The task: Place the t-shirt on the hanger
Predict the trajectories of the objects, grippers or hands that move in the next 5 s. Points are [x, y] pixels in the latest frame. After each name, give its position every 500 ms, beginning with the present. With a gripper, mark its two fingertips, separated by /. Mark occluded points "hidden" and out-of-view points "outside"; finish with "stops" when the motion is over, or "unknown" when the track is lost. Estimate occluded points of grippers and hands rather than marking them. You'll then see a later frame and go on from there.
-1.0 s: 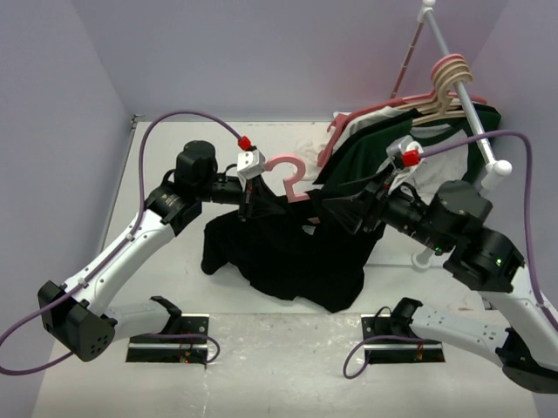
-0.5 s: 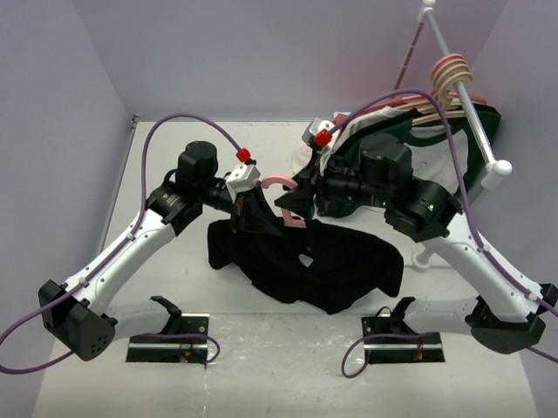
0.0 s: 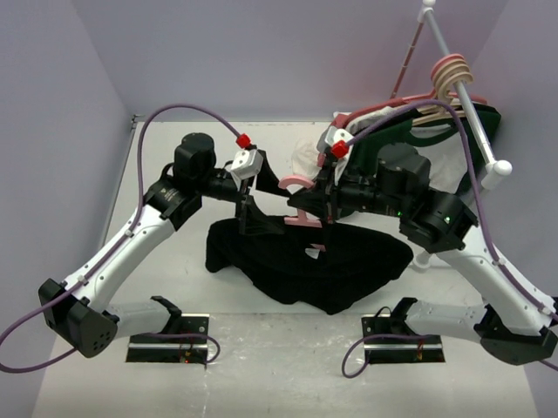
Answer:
black t-shirt: [308, 259] [337, 246] [351, 221] [381, 216] [397, 241] [385, 248] [375, 239] [373, 236] [375, 234] [374, 233] [377, 230]
pink plastic hanger: [303, 230] [344, 215] [379, 185] [427, 176] [445, 194] hidden hidden hidden hidden hidden hidden
robot's left gripper: [290, 196]/[284, 229] [277, 174]/[276, 211] [284, 148]/[283, 187] [211, 107]/[238, 140] [202, 154]/[233, 173] [205, 192]/[234, 206] [208, 206]/[236, 220] [211, 208]/[238, 222] stops
robot's right gripper: [289, 198]/[290, 198] [341, 183]/[342, 183] [361, 150]/[361, 149] [496, 118]/[496, 117] [470, 157]/[470, 157] [450, 149]/[451, 149] [474, 129]/[475, 130] [467, 135]/[468, 135] [469, 139]/[469, 140] [460, 140]/[460, 140] [475, 133]/[476, 133]

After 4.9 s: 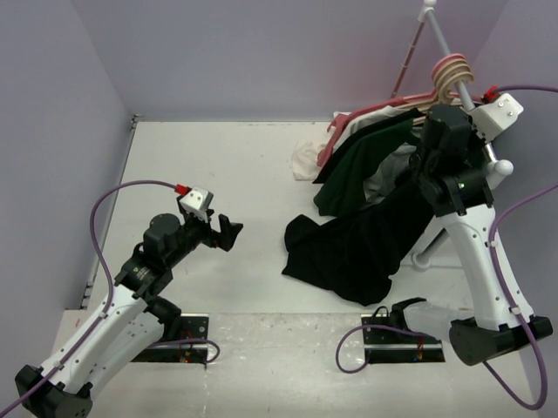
black t-shirt: [377, 231] [380, 226] [382, 225] [378, 228] [375, 219] [373, 219] [380, 219] [378, 221] [380, 212] [386, 204] [387, 204]
pink plastic hanger: hidden hidden hidden hidden hidden [434, 157] [443, 158] [440, 157] [440, 141] stops
robot's left gripper: [214, 210]/[241, 224] [215, 211]/[242, 225] [217, 212]/[243, 226] [219, 212]/[244, 228] [219, 212]/[244, 228] [215, 210]/[242, 225] [205, 208]/[234, 219] [175, 203]/[209, 205] [179, 204]/[212, 206] [174, 204]/[207, 204] [137, 209]/[172, 198]
robot's right gripper: [473, 132]/[473, 133] [476, 136]/[476, 137] [474, 136]/[475, 136] [451, 146]/[461, 157] [444, 136]/[450, 143] [427, 126]/[451, 147] [429, 134]/[460, 160] [387, 180]/[417, 188] [368, 159]/[382, 164] [393, 168]/[427, 176] [421, 222]/[459, 228]

